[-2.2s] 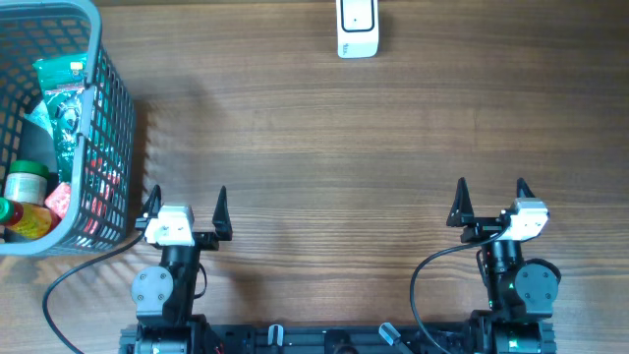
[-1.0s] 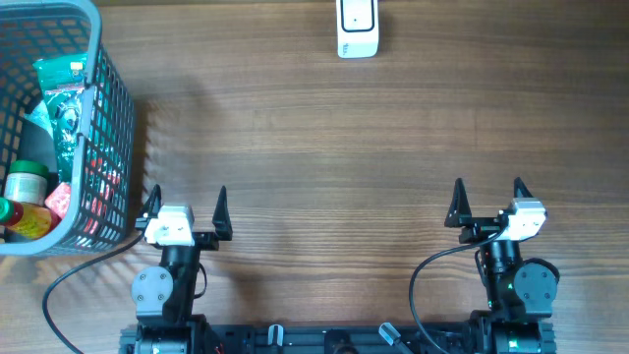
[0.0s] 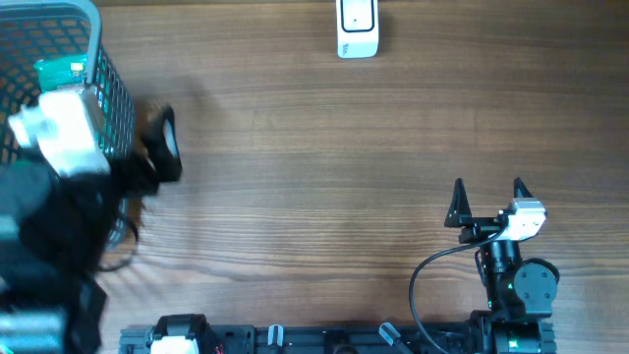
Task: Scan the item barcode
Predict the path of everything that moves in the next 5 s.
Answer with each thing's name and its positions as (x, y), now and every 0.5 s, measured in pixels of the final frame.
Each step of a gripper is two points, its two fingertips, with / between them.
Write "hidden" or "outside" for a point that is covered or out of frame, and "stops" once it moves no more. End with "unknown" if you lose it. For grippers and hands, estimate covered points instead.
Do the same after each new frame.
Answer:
red sauce bottle with yellow label and green cap: hidden hidden (26, 223) (26, 229) (24, 225) (22, 214) (12, 199) (1, 126) (82, 66) (168, 81) (251, 113)
red stick sachet: hidden (101, 202) (101, 207) (100, 214) (100, 214) (100, 214) (100, 214) (99, 220) stops
green 3M gloves packet: (73, 123) hidden (74, 128) (77, 136) stops
white-labelled jar with green lid: hidden hidden (27, 188) (27, 192) (27, 188) (29, 179) (30, 170) (28, 166) hidden hidden hidden
robot's left gripper: (89, 113)/(164, 106) (22, 129)/(71, 81) outside outside outside/(3, 187) (5, 224)/(6, 208) outside outside (35, 82)/(36, 70) (204, 108)/(213, 101) (301, 109)/(311, 107)

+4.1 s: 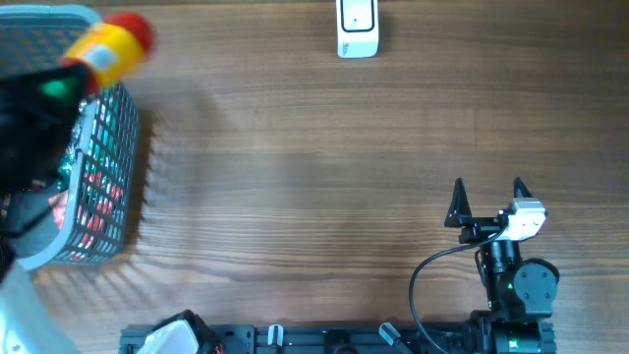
red sauce bottle with yellow label and green cap: (102, 55) (185, 87) (267, 120) (334, 147) (336, 152) (338, 158) stops
robot's left gripper: (76, 86)/(80, 75) (230, 106)/(240, 100) (308, 114)/(317, 112) (332, 139)/(343, 140) (338, 136)/(349, 142) (337, 145)/(349, 154) (330, 140)/(361, 165) (284, 72)/(339, 101) outside/(22, 81) (49, 193)/(53, 141) (73, 207)/(76, 159)

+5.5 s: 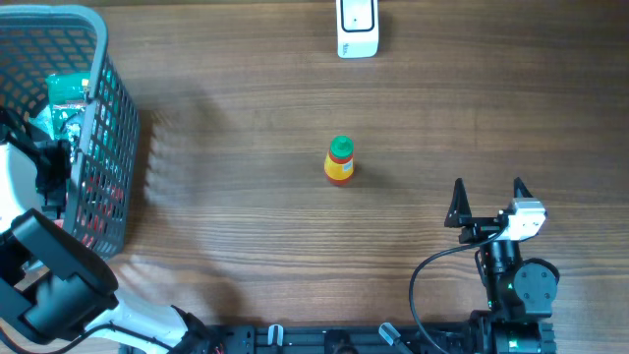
small pink tissue pack: (64, 209) hidden hidden (20, 165) (118, 116) (232, 120) (290, 170) (296, 168) stops
green 3M gloves packet: (77, 140) (77, 140) (77, 148) (77, 152) stops
robot's left gripper: (65, 211)/(66, 164) (70, 220)/(70, 181) (63, 217)/(63, 217) outside (85, 74)/(85, 74) (267, 117)/(267, 117) (285, 171)/(305, 150) (238, 117)/(275, 77) (16, 145)/(17, 73) (39, 223)/(15, 170) (93, 241)/(75, 201)

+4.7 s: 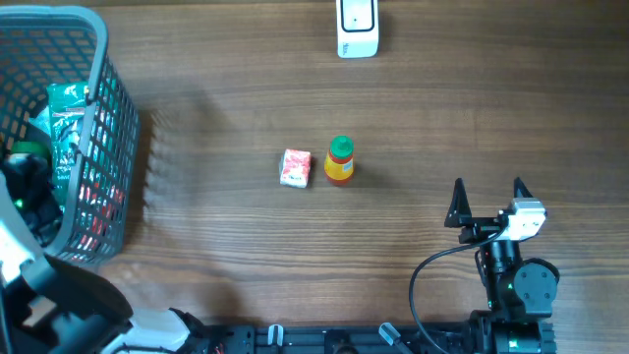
red stick sachet: (98, 223) (98, 215) (98, 206) (93, 192) (31, 143) (157, 118) (234, 155) (271, 174) stops
green 3M gloves packet: (77, 152) (78, 157) (78, 162) stops
robot's left gripper: (71, 233)/(50, 188) (107, 247)/(90, 211) (108, 235)/(108, 234) (99, 218)/(99, 218) (2, 153)/(2, 153) (162, 114)/(162, 114) (252, 146)/(253, 146) (270, 168)/(270, 168) (241, 152)/(265, 150) (107, 95)/(152, 44) (9, 178)/(14, 117)

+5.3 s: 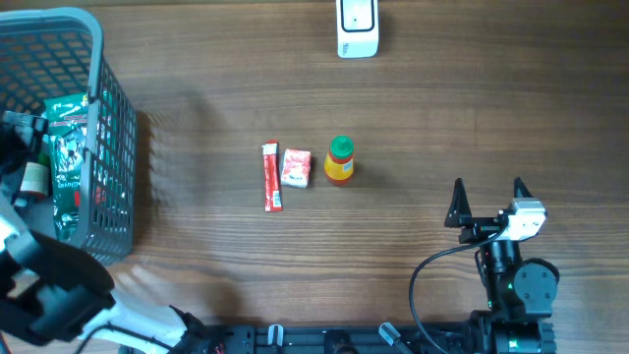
grey plastic basket: (57, 141) (57, 141) (57, 141) (52, 143) (47, 145) (41, 147) stops
green 3M gloves packet: (79, 165) (79, 165) (79, 165) (71, 171) (64, 176) (57, 182) (57, 180) (59, 176) (54, 177) (17, 165) (47, 134)
robot's left gripper: (35, 190)/(50, 138) (44, 179)/(72, 139) (52, 165)/(88, 132) (60, 169)/(95, 138) (44, 191)/(75, 154) (48, 215)/(67, 172) (28, 204)/(64, 169) (45, 185)/(68, 166) (66, 180)/(66, 180) outside outside

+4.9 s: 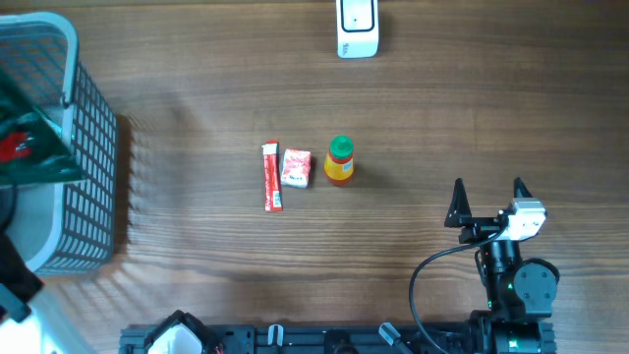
small pink tissue pack: (296, 168) (296, 168) (296, 168) (296, 168) (296, 168) (309, 167) (321, 165) stops
red stick sachet: (272, 176) (272, 176) (272, 176) (274, 176) (277, 176) (290, 175) (302, 174) stops
green 3M gloves packet: (22, 133) (118, 136) (215, 139) (232, 153) (243, 167) (258, 169) (269, 169) stops
robot's left gripper: outside (136, 57)/(136, 57) (205, 118)/(205, 118) (212, 152)/(212, 152) (230, 157)/(230, 157) (249, 153)/(249, 153) (242, 166)/(272, 143) (175, 102)/(216, 61) outside outside/(3, 126) outside/(42, 145)

